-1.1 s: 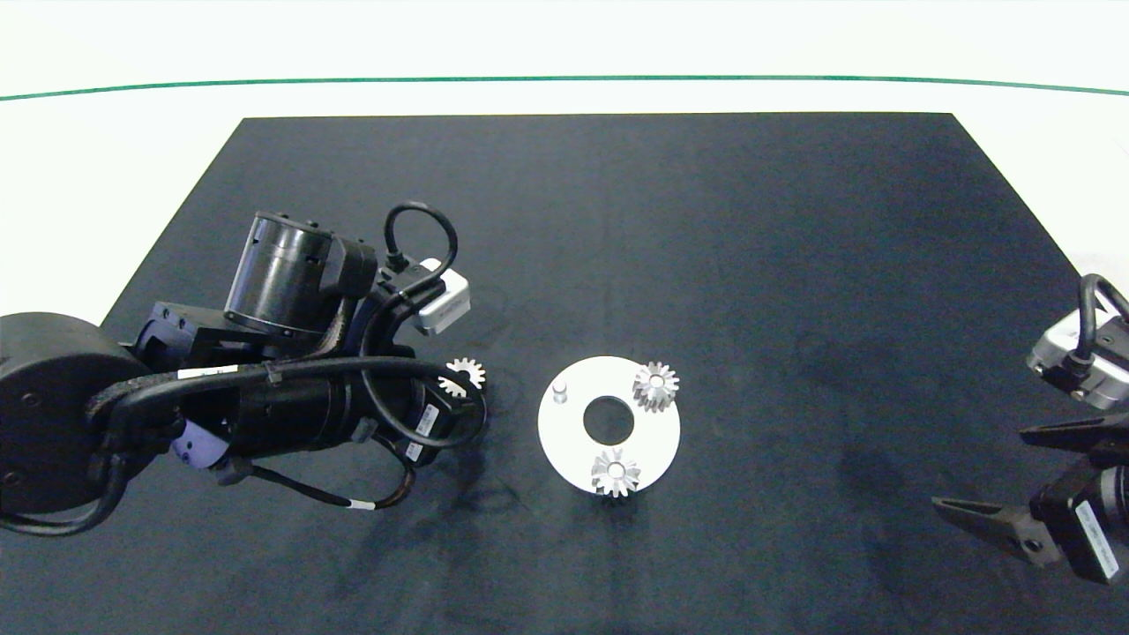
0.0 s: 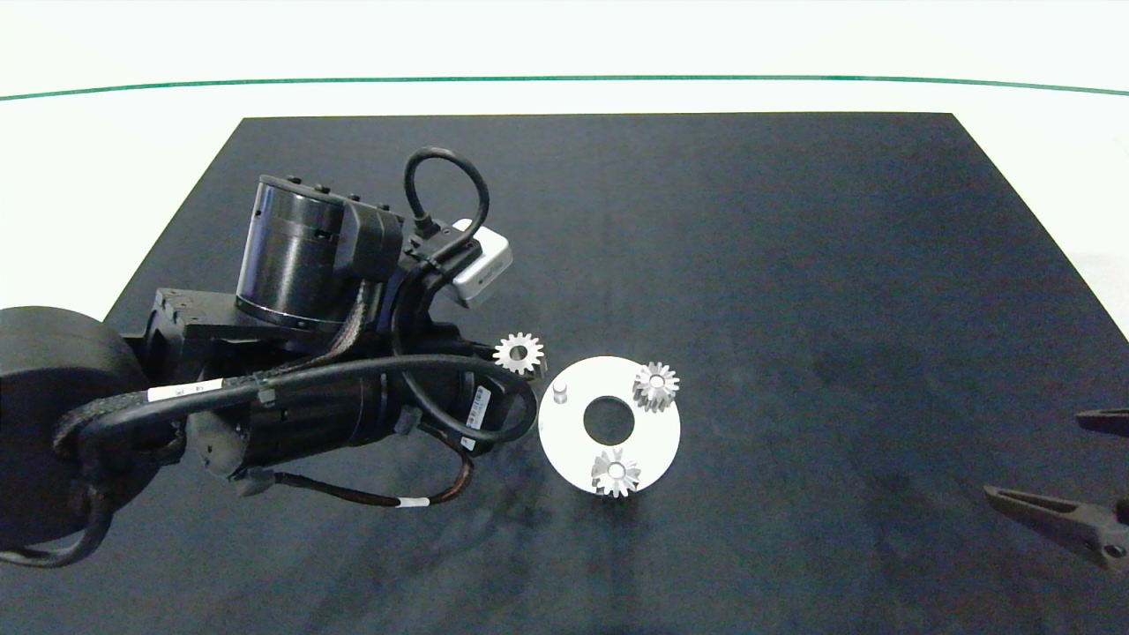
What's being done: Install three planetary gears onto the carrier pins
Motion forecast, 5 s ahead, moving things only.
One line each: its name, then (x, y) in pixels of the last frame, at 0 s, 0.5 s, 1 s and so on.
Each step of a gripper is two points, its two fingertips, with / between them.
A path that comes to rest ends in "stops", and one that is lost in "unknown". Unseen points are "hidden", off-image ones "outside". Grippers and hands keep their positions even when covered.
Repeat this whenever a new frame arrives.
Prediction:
small silver gear: (519, 356) (547, 364) (557, 369) stops
robot's left gripper: (512, 365)/(513, 366) (551, 379)/(551, 380) stops
robot's right gripper: (992, 485)/(1086, 414) (1025, 482)/(1116, 400) (1025, 488)/(1114, 403) (1024, 490)/(1112, 404) (1023, 489)/(1112, 404) (1023, 490)/(1112, 404) stops

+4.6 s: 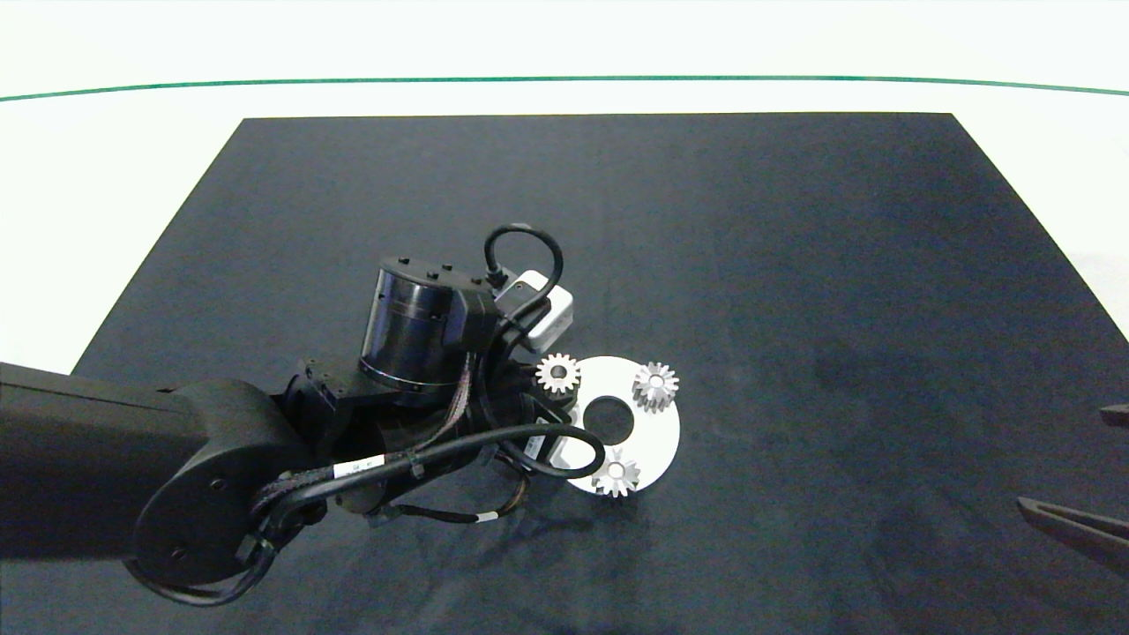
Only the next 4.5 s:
robot's left gripper: (549, 383)/(550, 384) (547, 381)/(548, 382) (546, 381)/(546, 381) (549, 384)/(550, 384) (551, 385)/(551, 386) (516, 359)/(591, 420) (513, 360)/(588, 421) (449, 335)/(524, 395) (186, 428)/(286, 511) outside
robot's right gripper: (1023, 498)/(1109, 409) (1023, 499)/(1108, 411) (1023, 499)/(1108, 411) (1023, 499)/(1108, 410) (1023, 499)/(1108, 410) (1023, 499)/(1108, 410) (1023, 498)/(1108, 410) (1028, 485)/(1115, 398) (1088, 444)/outside outside

